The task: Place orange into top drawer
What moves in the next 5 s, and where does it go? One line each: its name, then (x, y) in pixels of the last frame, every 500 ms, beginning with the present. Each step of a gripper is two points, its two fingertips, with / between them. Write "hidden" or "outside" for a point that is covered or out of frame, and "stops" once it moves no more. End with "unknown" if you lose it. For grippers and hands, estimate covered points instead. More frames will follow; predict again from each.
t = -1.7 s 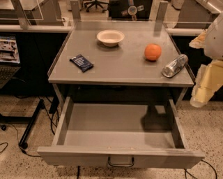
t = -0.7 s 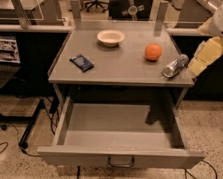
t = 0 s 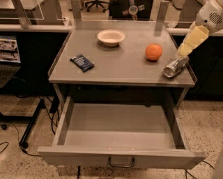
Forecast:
robot gripper with yellow fingers: (179, 57)/(179, 52) (170, 54)/(170, 48) (167, 53)/(167, 47) (166, 53)/(166, 47) (160, 53)/(161, 47) (155, 54)/(156, 47) (152, 56)/(153, 48) (150, 60)/(151, 49) (149, 61)/(151, 50) (151, 59)/(152, 49) (152, 58)/(153, 49)

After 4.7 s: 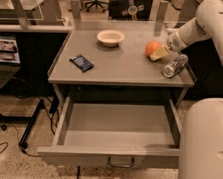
orange: (154, 50) (154, 50) (154, 50) (155, 51) (158, 56) (156, 58) (155, 59) (155, 59) (159, 60) (163, 62) (162, 66)
robot gripper with yellow fingers: (152, 58)/(153, 49) (153, 59)/(153, 49) (153, 59)/(153, 49) (156, 59)/(155, 49) (161, 59)/(160, 52) (160, 62)/(159, 54) (160, 63)/(159, 55) (160, 63)/(159, 55) (163, 64)/(163, 56) (167, 67)/(167, 58) (166, 72)/(167, 62)

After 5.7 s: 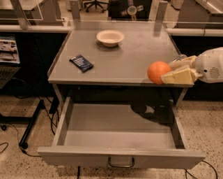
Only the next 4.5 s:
orange: (159, 73) (162, 86) (165, 100) (162, 105) (160, 109) (159, 114) (159, 118) (156, 118) (153, 117) (153, 117)
robot gripper with yellow fingers: (163, 79)/(164, 68) (166, 93)/(167, 82) (168, 107)/(170, 96) (165, 111)/(167, 102) (161, 114)/(163, 106) (160, 118)/(163, 110) (159, 122)/(162, 115) (156, 121)/(159, 114) (154, 121)/(156, 114) (154, 120)/(157, 114)

